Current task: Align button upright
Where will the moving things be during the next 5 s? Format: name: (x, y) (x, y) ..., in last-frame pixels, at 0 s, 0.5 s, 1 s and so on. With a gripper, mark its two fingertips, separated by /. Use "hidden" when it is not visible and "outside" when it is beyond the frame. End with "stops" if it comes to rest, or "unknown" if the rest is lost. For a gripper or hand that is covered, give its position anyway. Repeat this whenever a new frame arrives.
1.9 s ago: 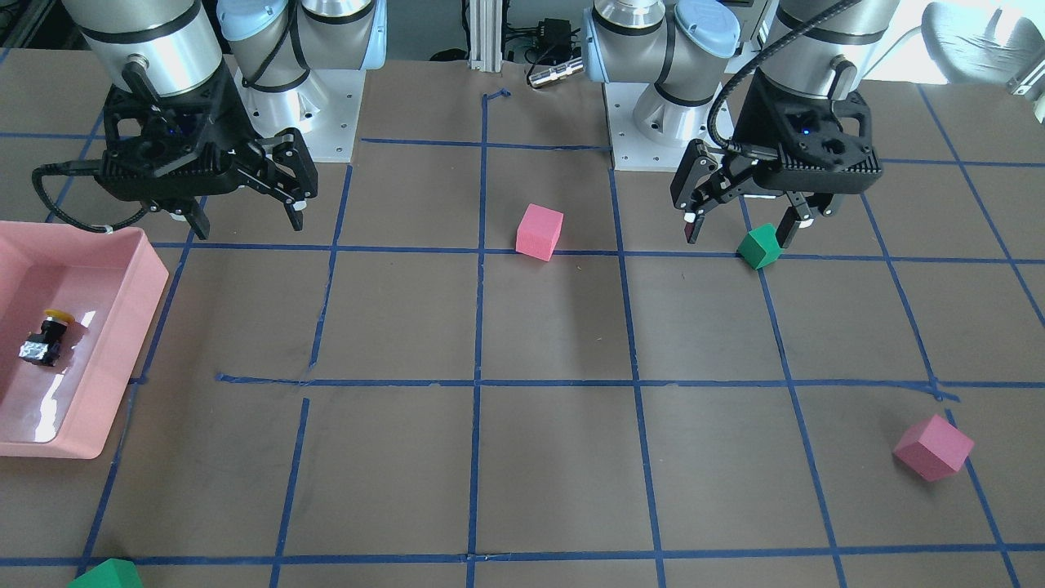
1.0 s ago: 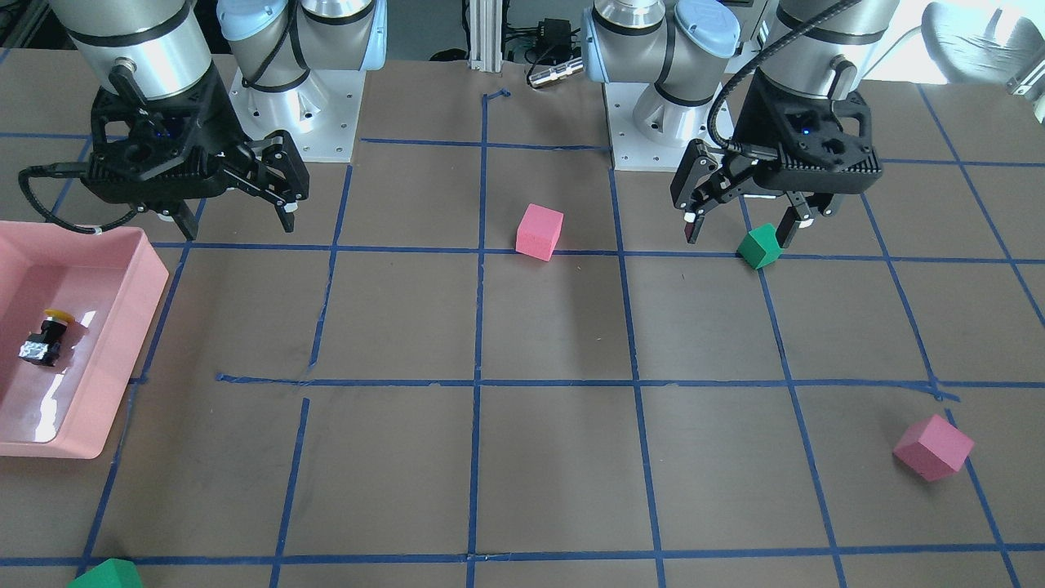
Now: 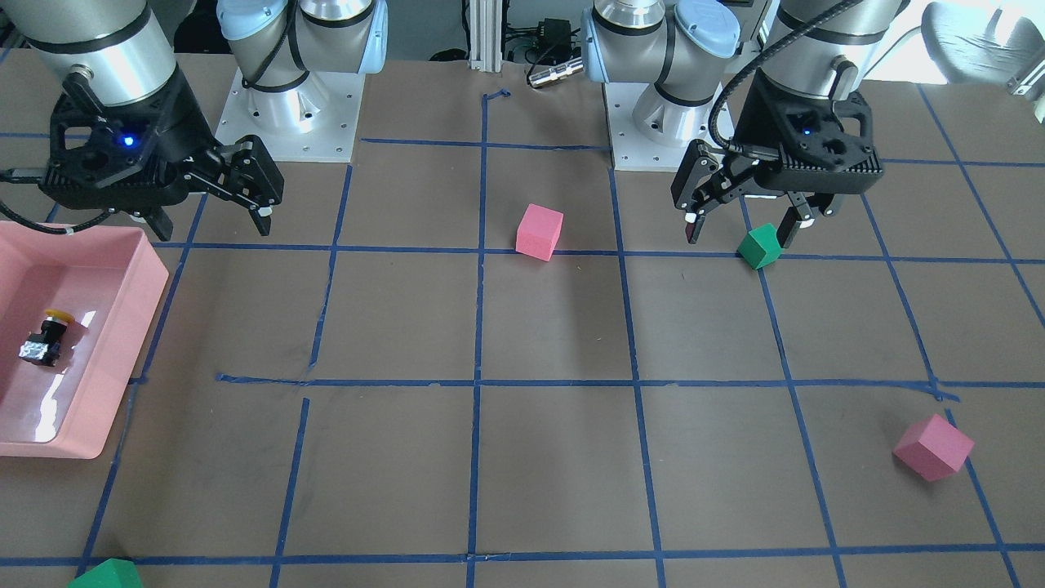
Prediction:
robot's right gripper: (263, 228)/(172, 232) (266, 225)/(175, 229) (267, 225)/(177, 230) (267, 226)/(177, 230) (264, 229)/(173, 234) (220, 246)/(129, 247) (71, 298)/outside (6, 337)/outside (25, 353)/outside (36, 363)/outside (32, 361)/outside

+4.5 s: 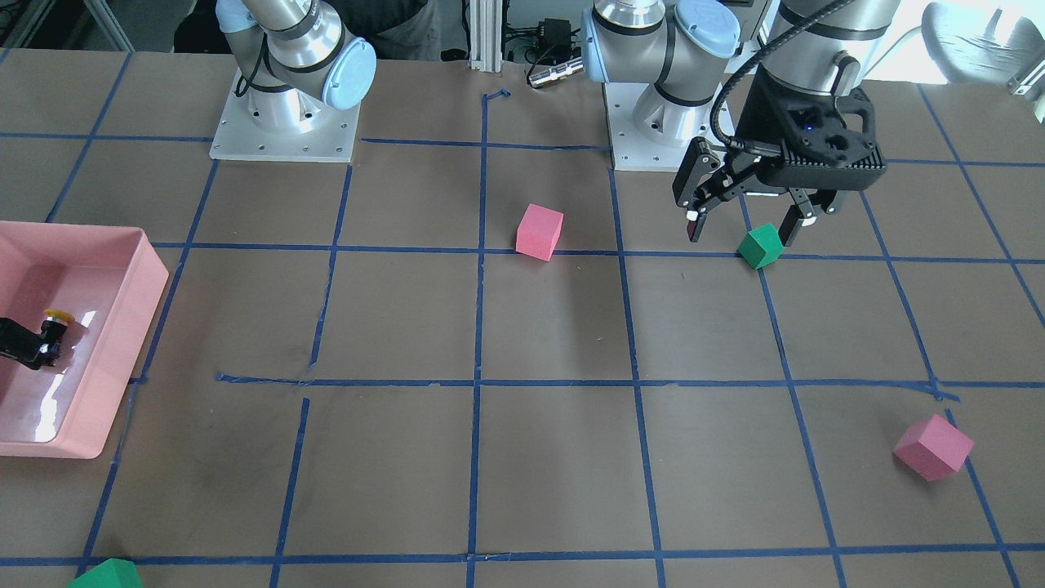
black push button with yellow cap: (47, 336) (47, 336) (47, 336) (47, 336) (47, 336) (47, 336) (47, 336) (47, 336) (47, 336) (41, 333) (28, 326)
robot's right gripper: (36, 363)/outside (33, 361)/outside (52, 358)/outside (61, 354)/(4, 348) (71, 350)/(16, 343) (69, 358)/(14, 351) (68, 358)/(12, 352) (69, 356)/(13, 350) (75, 351)/(20, 345) (67, 350)/(33, 346) (41, 347)/(14, 344)

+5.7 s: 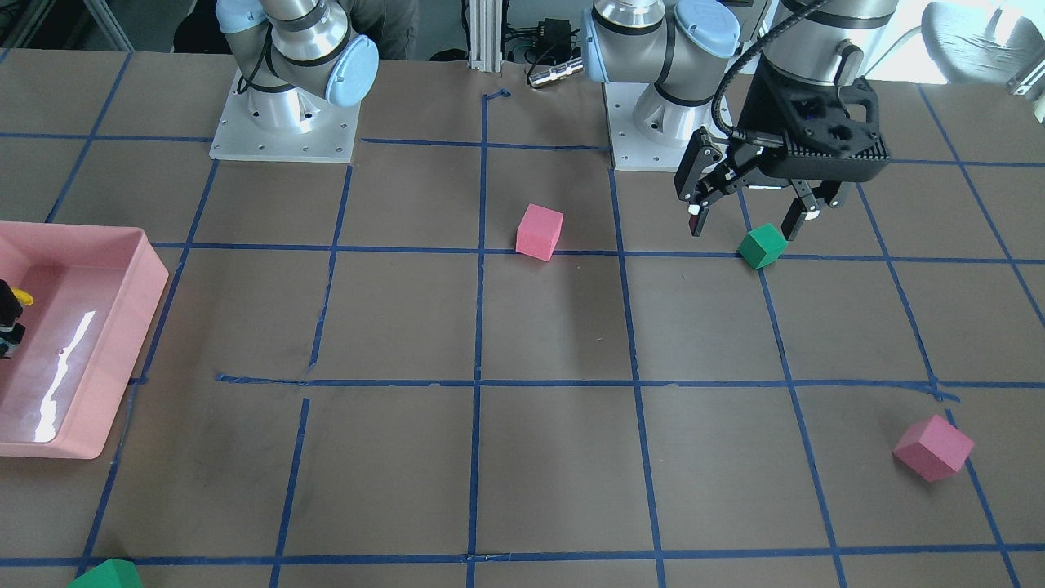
black push button with yellow cap: (10, 317) hidden hidden hidden hidden hidden hidden hidden hidden hidden (495, 376)
robot's left gripper: (781, 233)/(697, 230) (781, 233)/(697, 230) (781, 233)/(697, 230) (781, 233)/(697, 230) (780, 234)/(696, 230) (781, 234)/(697, 230) (781, 234)/(697, 230) (781, 233)/(697, 230) (779, 238)/(696, 234) (765, 262)/(684, 258) (697, 269)/(622, 269)
robot's right gripper: (15, 336)/outside (176, 358)/(140, 360) (390, 360)/(358, 361) (477, 379)/(448, 380) (507, 383)/(481, 384) (507, 383)/(482, 385) (507, 381)/(481, 383) (521, 364)/(462, 373) (443, 307)/(371, 316) (314, 218)/(227, 223) (293, 203)/(205, 207)

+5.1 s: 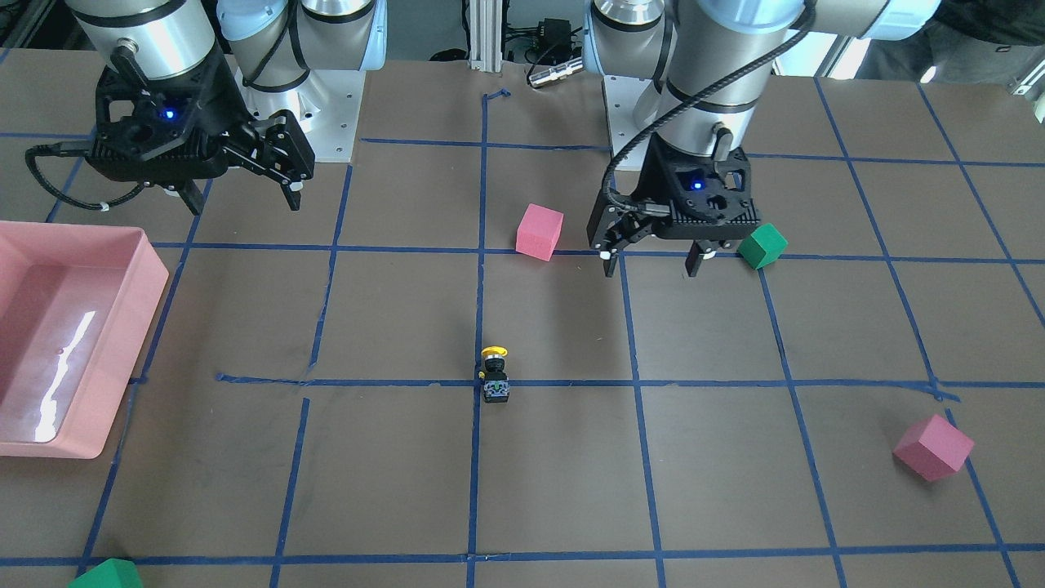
robot's left gripper: (684, 269)/(610, 270) (600, 279)/(533, 280) (553, 303)/(492, 304) (533, 338)/(476, 340) (525, 355)/(473, 356) (512, 359)/(480, 359) (503, 363)/(477, 362) (504, 356)/(476, 358) (478, 325)/(455, 336) (471, 337)/(457, 356) (474, 350)/(463, 372)

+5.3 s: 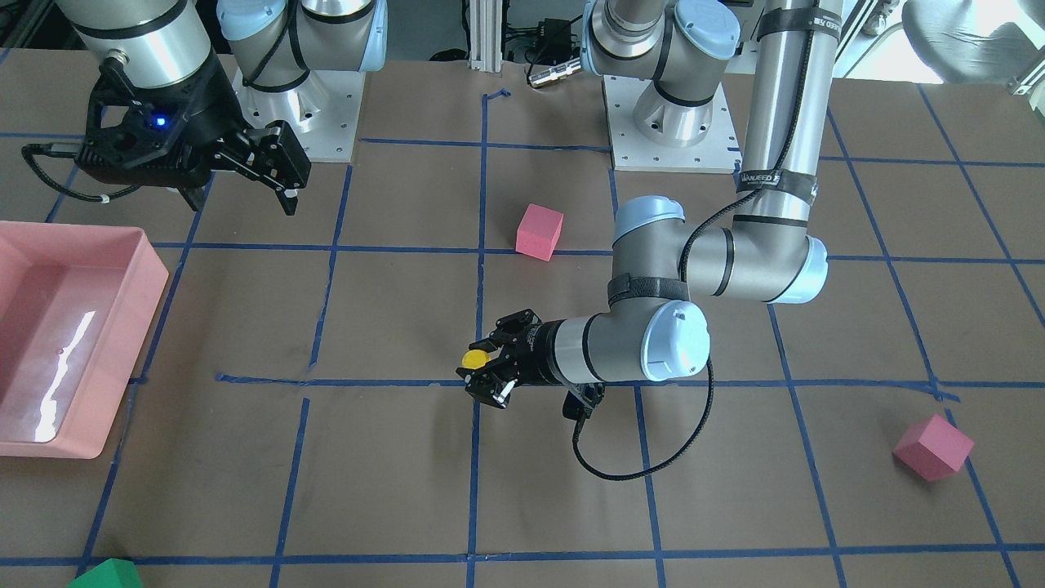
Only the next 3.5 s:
robot's left gripper: (471, 345)/(460, 368) (465, 342)/(455, 365) (481, 331)/(458, 376) (513, 308)/(484, 357) (552, 216)/(511, 254) (599, 156)/(543, 168) (666, 176)/(587, 164) (739, 211)/(656, 189)

